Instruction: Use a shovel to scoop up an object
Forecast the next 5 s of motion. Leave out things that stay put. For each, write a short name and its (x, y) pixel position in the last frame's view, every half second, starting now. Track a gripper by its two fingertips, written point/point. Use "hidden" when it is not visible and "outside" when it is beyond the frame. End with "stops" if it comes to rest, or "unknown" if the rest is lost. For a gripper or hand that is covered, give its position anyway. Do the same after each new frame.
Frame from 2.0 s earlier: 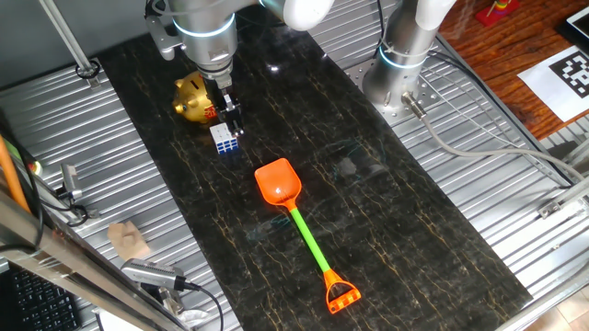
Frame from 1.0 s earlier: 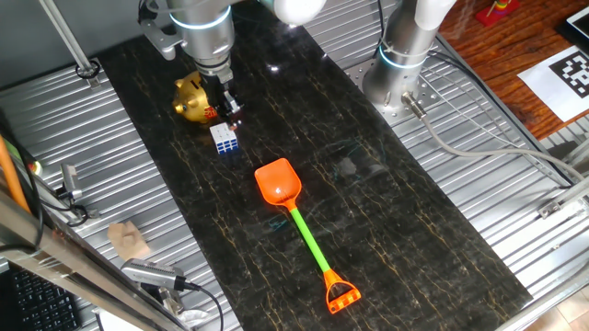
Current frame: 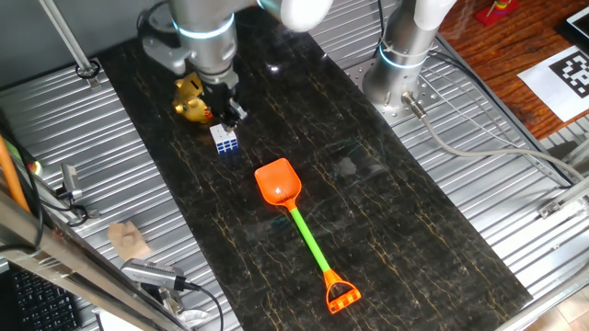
gripper: (228, 132)/(228, 132) (228, 138)/(228, 138) (226, 138)/(226, 138) (226, 138)/(226, 138) (226, 138)/(226, 138) (248, 153)/(248, 153) (276, 186)/(276, 186) (284, 202)/(284, 202) stops

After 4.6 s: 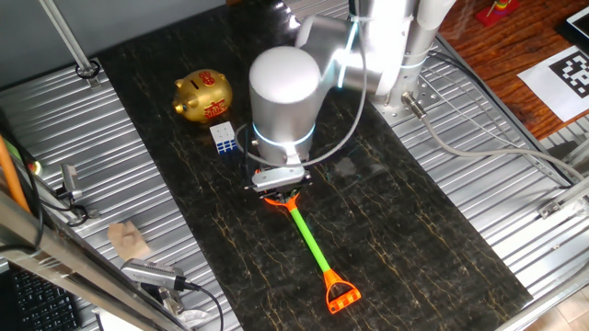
gripper: (284, 201)/(284, 201) (284, 202)/(284, 202) (284, 201)/(284, 201) (284, 201)/(284, 201) (288, 207)/(288, 207) (301, 225)/(300, 225) (313, 243)/(305, 246) (321, 247)/(306, 253) stops

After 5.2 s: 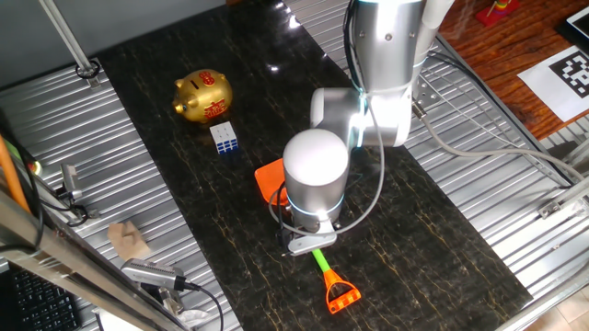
orange and green toy shovel: (304, 229) (304, 229) (306, 229) (308, 228) (308, 228) (308, 228) (309, 221) (306, 217) (301, 213) (294, 211) (286, 211)
gripper: (324, 245)/(309, 250) (320, 247)/(312, 250) (320, 247)/(312, 250) (320, 247)/(312, 250) (320, 247)/(312, 250) (320, 247)/(312, 250) (317, 242)/(311, 244) (314, 237)/(308, 239) (310, 233)/(304, 235) (300, 229)/(294, 231) (293, 233)/(287, 236)

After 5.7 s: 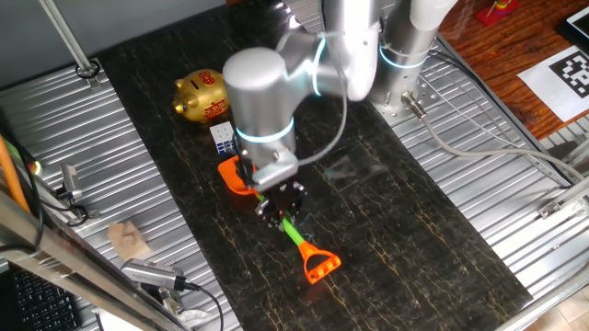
orange and green toy shovel: (275, 211) (277, 206) (277, 205) (276, 205) (274, 203) (273, 201) (273, 201) (273, 198) (273, 196) stops
gripper: (290, 224)/(284, 227) (290, 218)/(284, 222) (290, 218)/(284, 221) (288, 217)/(283, 220) (287, 215)/(281, 218) (287, 214)/(281, 217) (286, 214)/(280, 217) (286, 210)/(281, 214) (286, 210)/(280, 213) (285, 208)/(279, 211) (284, 205)/(278, 209)

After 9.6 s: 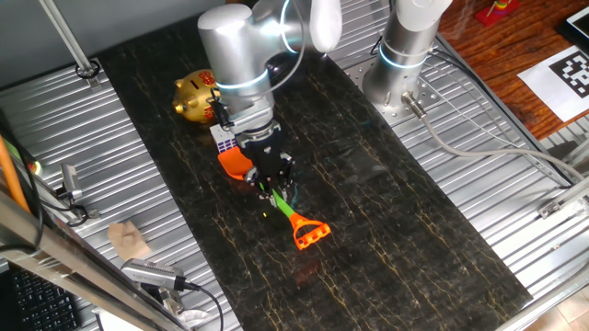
orange and green toy shovel: (271, 189) (271, 189) (271, 189) (271, 188) (271, 188) (271, 189) (270, 188) (269, 183) (266, 180) (264, 177) (263, 174)
gripper: (282, 202)/(277, 205) (283, 203)/(277, 206) (283, 201)/(278, 204) (283, 203)/(277, 206) (283, 203)/(277, 206) (283, 202)/(278, 205) (282, 202)/(277, 205) (281, 197)/(275, 200) (279, 194)/(273, 196) (277, 191)/(272, 194) (276, 186)/(271, 189)

